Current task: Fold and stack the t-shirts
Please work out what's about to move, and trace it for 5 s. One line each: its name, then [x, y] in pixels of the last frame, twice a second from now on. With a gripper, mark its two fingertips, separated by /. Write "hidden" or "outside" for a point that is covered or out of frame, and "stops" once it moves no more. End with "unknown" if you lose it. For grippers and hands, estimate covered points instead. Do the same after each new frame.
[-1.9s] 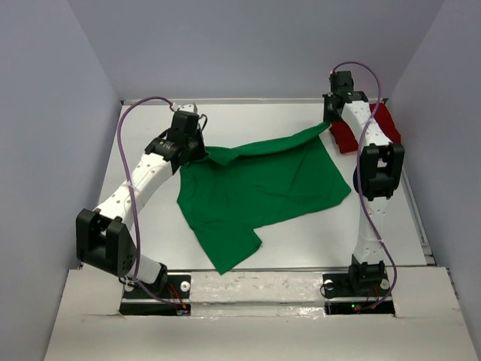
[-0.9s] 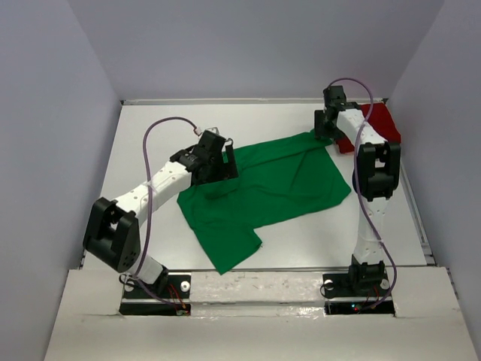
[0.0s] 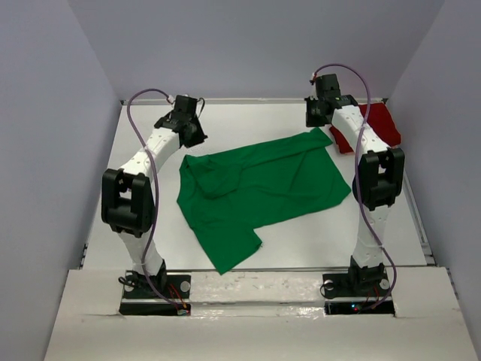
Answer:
green t-shirt: [257, 190] [257, 190] [257, 190] [257, 190] [257, 190] [255, 190] [253, 190] [239, 183] stops
robot's left gripper: [202, 141]/[202, 141] [203, 151]/[203, 151] [185, 158]/[193, 153] [178, 162]/[185, 157] [183, 165]/[189, 160] [188, 161]/[188, 161] [177, 162]/[177, 162] [166, 143]/[166, 143] [164, 146]/[164, 146] stops
robot's right gripper: [309, 125]/[309, 125] [309, 127]/[309, 127] [311, 123]/[311, 123] [313, 120]/[313, 120] [314, 117]/[314, 117] [314, 117]/[314, 117] [314, 119]/[314, 119] [315, 121]/[315, 121] [308, 146]/[308, 146] [307, 163]/[307, 163] [306, 169]/[306, 169]

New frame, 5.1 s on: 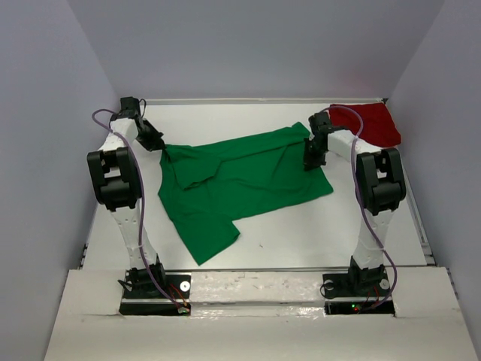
robot's left gripper: [165, 148]/[165, 148] [162, 148]/[162, 148] [150, 150]/[150, 150] [157, 147]/[157, 147] [164, 141]/[164, 141] [162, 143]/[162, 143] [164, 146]/[164, 146] [160, 145]/[160, 145] [163, 156]/[173, 147] [156, 153]/[161, 149] [179, 137]/[179, 137]
robot's right gripper: [305, 169]/[305, 169] [307, 169]/[307, 169] [310, 171]/[310, 171] [310, 171]/[310, 171] [294, 120]/[303, 121] [295, 136]/[295, 136] [289, 136]/[300, 136] [296, 133]/[296, 133] stops

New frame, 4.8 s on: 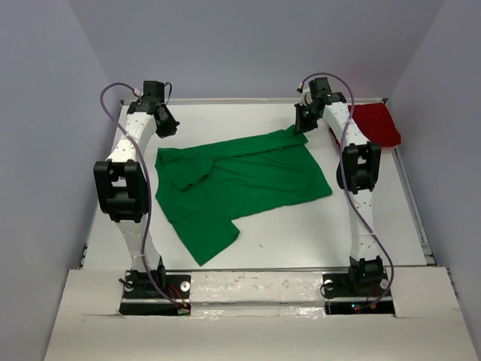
green t-shirt: [236, 184] [236, 184] [236, 184] [242, 182] [247, 182] [251, 182] stops
robot's left gripper: [173, 133]/[173, 133] [179, 148]/[179, 148] [179, 151]/[179, 151] [180, 138]/[180, 138] [180, 136]/[180, 136] [183, 138]/[183, 138] [179, 134]/[187, 131] [197, 177]/[204, 174] [188, 201]/[194, 198] [193, 235]/[201, 233] [195, 250]/[203, 250]
robot's right gripper: [294, 134]/[294, 134] [294, 131]/[294, 131] [291, 139]/[291, 139] [301, 139]/[301, 139] [315, 139]/[315, 139] [321, 147]/[321, 147] [322, 135]/[330, 135] [320, 159]/[330, 161] [324, 181]/[333, 184] [325, 180]/[334, 183] [324, 178]/[333, 181]

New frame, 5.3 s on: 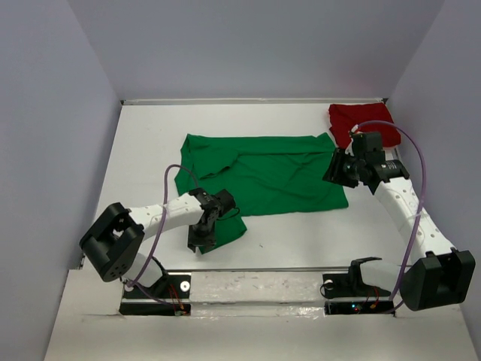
robot's left gripper: [195, 250]/[203, 251] [204, 251]/[212, 252] [205, 253]/[213, 254] [204, 250]/[213, 250] [200, 248]/[208, 248] [204, 249]/[204, 249] [214, 228]/[214, 228] [214, 229]/[214, 229] [216, 221]/[216, 221] [216, 216]/[216, 216] [216, 216]/[216, 216]
robot's right gripper: [323, 178]/[332, 180] [321, 178]/[331, 181] [321, 178]/[330, 181] [319, 179]/[328, 181] [318, 178]/[328, 181] [324, 179]/[333, 182] [325, 186]/[340, 191] [339, 199]/[350, 204] [339, 201]/[349, 207] [339, 206]/[344, 209] [338, 205]/[343, 208]

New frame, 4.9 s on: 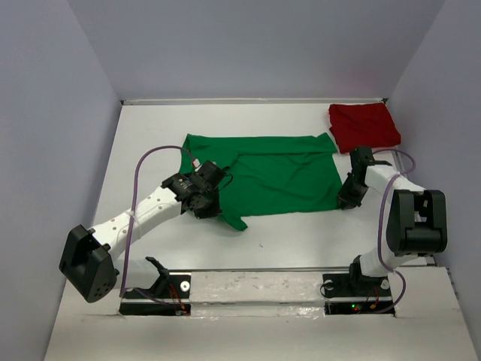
green t-shirt: [256, 178] [256, 177] [257, 177] [257, 177] [260, 174] [260, 170] [259, 165] [259, 161] stops
robot's left gripper: [216, 216]/[216, 216] [217, 217]/[217, 217] [217, 217]/[217, 217] [218, 215]/[218, 215] [217, 203]/[217, 203] [206, 175]/[206, 175] [191, 161]/[191, 161] [193, 154]/[193, 154] [197, 141]/[197, 141] [199, 138]/[199, 138] [191, 146]/[202, 143]
robot's right gripper: [339, 206]/[343, 208] [338, 199]/[345, 203] [338, 204]/[339, 205] [339, 204]/[339, 204] [344, 184]/[344, 184] [342, 174]/[342, 174] [339, 162]/[339, 162] [338, 153]/[338, 153] [338, 148]/[338, 148] [334, 147]/[334, 147] [327, 143]/[331, 143]

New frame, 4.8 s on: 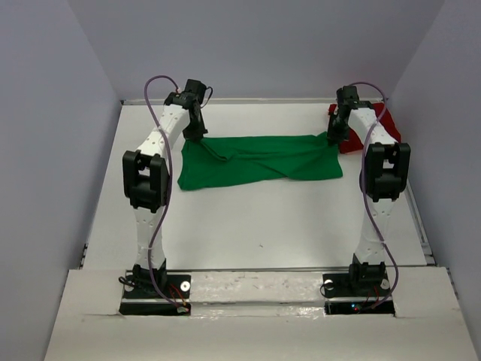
robot's left gripper: [197, 142]/[197, 142] [189, 139]/[205, 136] [217, 154]/[217, 154] [228, 162]/[228, 162] [233, 152]/[233, 152] [226, 164]/[226, 164] [222, 158]/[222, 158] [222, 148]/[222, 148] [237, 138]/[237, 138] [227, 151]/[227, 151] [220, 147]/[220, 147]
robot's right gripper: [330, 144]/[331, 144] [322, 138]/[327, 139] [304, 144]/[304, 144] [312, 143]/[312, 143] [315, 140]/[315, 140] [315, 140]/[315, 140] [316, 141]/[316, 141] [315, 143]/[315, 143] [312, 144]/[312, 144] stops

